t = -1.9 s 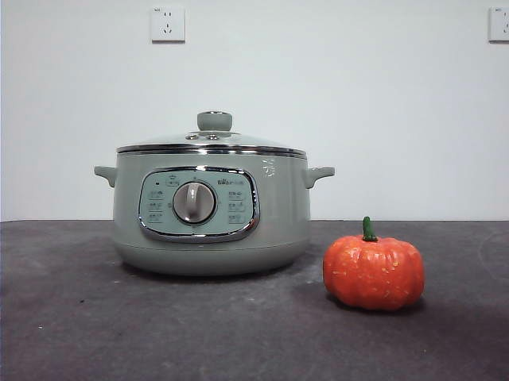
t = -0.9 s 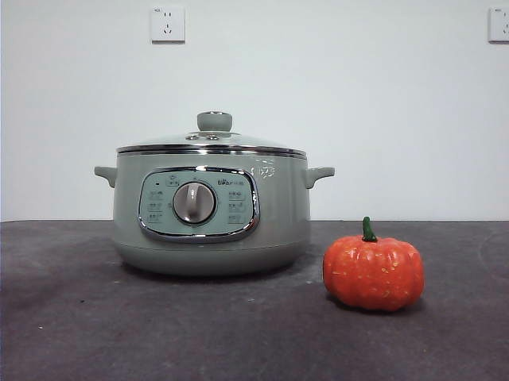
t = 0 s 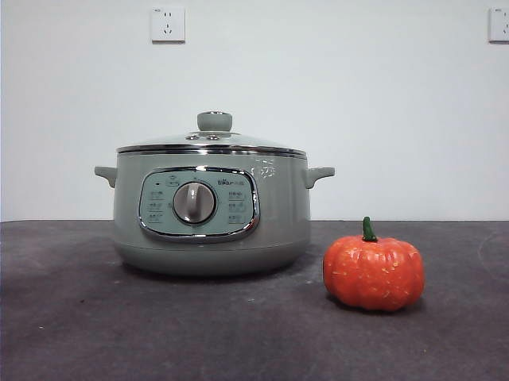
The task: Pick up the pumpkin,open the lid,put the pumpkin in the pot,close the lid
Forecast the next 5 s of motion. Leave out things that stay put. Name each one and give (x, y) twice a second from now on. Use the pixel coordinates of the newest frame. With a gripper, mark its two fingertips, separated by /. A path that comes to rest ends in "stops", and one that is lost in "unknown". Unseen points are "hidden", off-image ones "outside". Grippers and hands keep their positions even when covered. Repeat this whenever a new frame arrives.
orange pumpkin: (373, 271) (373, 271) (373, 271) (376, 271) (381, 214) (407, 90) (423, 54) (425, 52) (425, 52) (425, 52) (386, 39)
glass pot lid with green knob: (212, 139) (212, 139) (212, 139) (212, 139) (212, 139) (212, 139) (212, 139) (212, 139) (212, 139) (210, 135) (160, 45)
left gripper: outside outside outside outside outside (101, 54)/(146, 9) (162, 96)/(207, 72) (192, 127)/(237, 114) (202, 130)/(232, 123) (200, 124)/(228, 118) (149, 17)/(182, 18)
right gripper: outside (400, 72)/(468, 122) (357, 189)/(428, 206) (334, 266)/(406, 260) (342, 207)/(413, 201) (368, 75)/(449, 86) (382, 37)/(468, 52) (383, 36)/(471, 51) (383, 36)/(471, 51) (383, 36)/(471, 51) (348, 18)/(425, 39)

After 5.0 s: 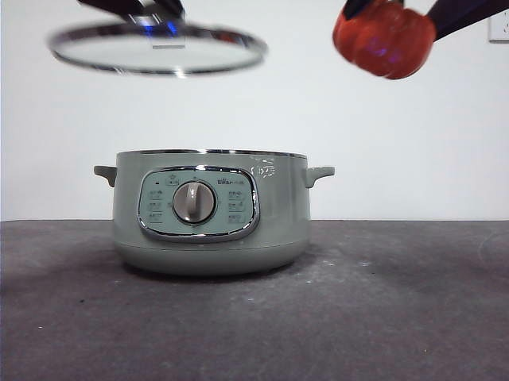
orange pumpkin: (384, 38) (264, 104) hidden hidden hidden hidden hidden hidden hidden hidden hidden
glass pot lid with green knob: (157, 41) hidden hidden hidden (97, 0) (166, 72) (207, 128) (212, 137) stops
left gripper: (146, 13)/(180, 13) outside outside outside outside (155, 49)/(190, 47) (199, 113)/(228, 108) (202, 127)/(233, 122) (198, 128)/(237, 122) (157, 75)/(206, 53) outside
right gripper: (347, 17)/(423, 38) (234, 91)/(294, 104) (194, 180)/(245, 184) (188, 188)/(250, 191) outside outside outside outside outside outside outside

